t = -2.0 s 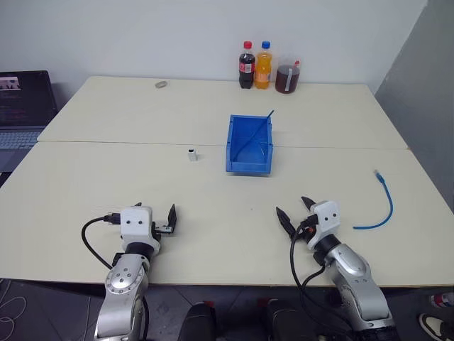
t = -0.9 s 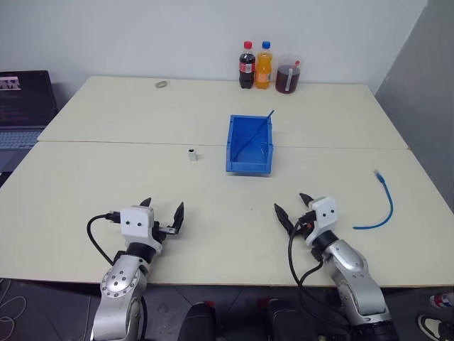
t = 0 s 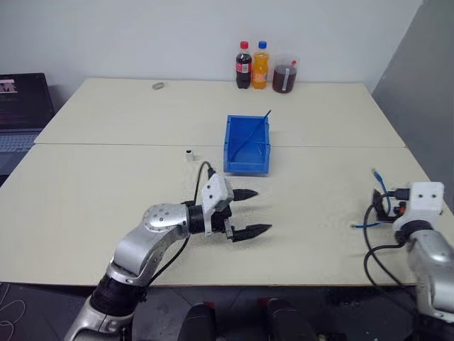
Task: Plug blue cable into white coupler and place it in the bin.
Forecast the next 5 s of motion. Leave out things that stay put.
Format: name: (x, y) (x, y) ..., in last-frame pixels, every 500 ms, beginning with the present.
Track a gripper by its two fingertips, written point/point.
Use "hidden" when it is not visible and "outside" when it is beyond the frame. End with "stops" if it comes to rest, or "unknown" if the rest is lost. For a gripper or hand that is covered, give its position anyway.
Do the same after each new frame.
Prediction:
blue network cable: (387, 202) (384, 200) (387, 202) (353, 207) (264, 211) (248, 209) (249, 207) (251, 207) (251, 207) (260, 204) (273, 191)
left gripper: (258, 193)/(272, 225) (272, 201)/(278, 237) (266, 196)/(274, 229) (229, 215)/(238, 245) (179, 224)/(192, 249) (167, 221)/(181, 244) (179, 203)/(192, 224) (198, 197)/(209, 214) (209, 209)/(213, 217) (216, 213)/(218, 218) (226, 203)/(229, 208)
right gripper: (375, 189)/(411, 185) (372, 204)/(405, 200) (382, 205)/(390, 203) (350, 207)/(353, 203) (262, 210)/(264, 206) (242, 213)/(243, 202) (252, 229)/(255, 203) (251, 231)/(256, 205) (252, 228)/(258, 203) (252, 227)/(260, 204) (241, 210)/(252, 196)

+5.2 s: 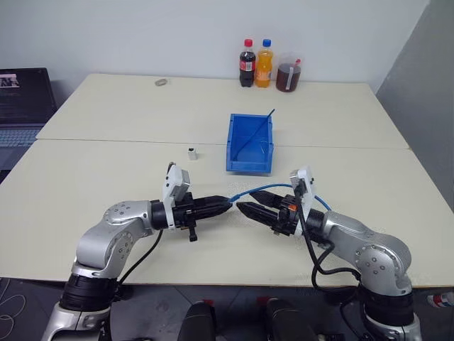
blue network cable: (279, 186) (288, 183) (294, 182) (292, 181) (291, 182) (290, 180) (289, 179) (289, 178) (299, 181) (310, 186) (299, 187)
white coupler: (192, 153) (192, 153) (192, 153) (191, 154) (190, 154) (192, 153) (193, 153) (194, 153) (196, 165) (209, 199) (225, 223)
left gripper: (231, 200)/(233, 204) (231, 198)/(234, 203) (233, 196)/(236, 201) (213, 195)/(223, 205) (188, 194)/(206, 210) (170, 170)/(197, 178) (175, 159)/(201, 161) (185, 154)/(203, 155) (193, 166)/(202, 169) (210, 199)/(216, 207) (226, 221)/(230, 234)
right gripper: (236, 203)/(249, 193) (232, 199)/(241, 193) (231, 195)/(235, 193) (231, 197)/(234, 194) (229, 199)/(233, 196) (231, 198)/(233, 194) (230, 196)/(233, 192) (230, 195)/(233, 192) (238, 199)/(242, 195) (246, 208)/(249, 203) (237, 215)/(239, 208)

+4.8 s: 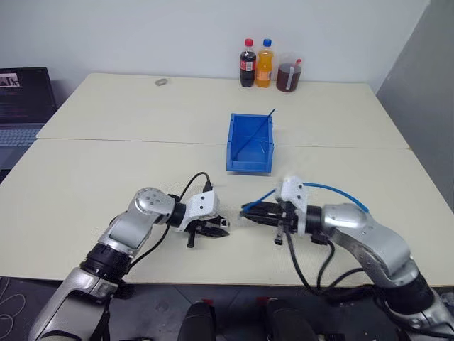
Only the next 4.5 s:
blue network cable: (305, 186) (290, 189) (277, 191) (270, 189) (265, 189) (267, 174) (275, 138) (283, 102) (276, 105) (265, 123)
white coupler: (224, 223) (225, 222) (226, 222) (226, 222) (224, 223) (225, 209) (228, 172) (231, 135) (235, 135) (241, 148)
left gripper: (226, 222)/(230, 234) (227, 220)/(231, 233) (227, 220)/(233, 233) (227, 220)/(232, 234) (226, 222)/(231, 235) (222, 210)/(229, 225) (214, 179)/(227, 199) (206, 148)/(225, 172) (206, 141)/(226, 166) (206, 140)/(226, 165)
right gripper: (240, 213)/(242, 206) (234, 217)/(235, 210) (229, 220)/(229, 213) (226, 221)/(226, 214) (223, 223)/(224, 216) (223, 208)/(225, 201) (229, 167)/(232, 161) (234, 125)/(238, 120) (254, 134)/(258, 122) (286, 161)/(290, 138)

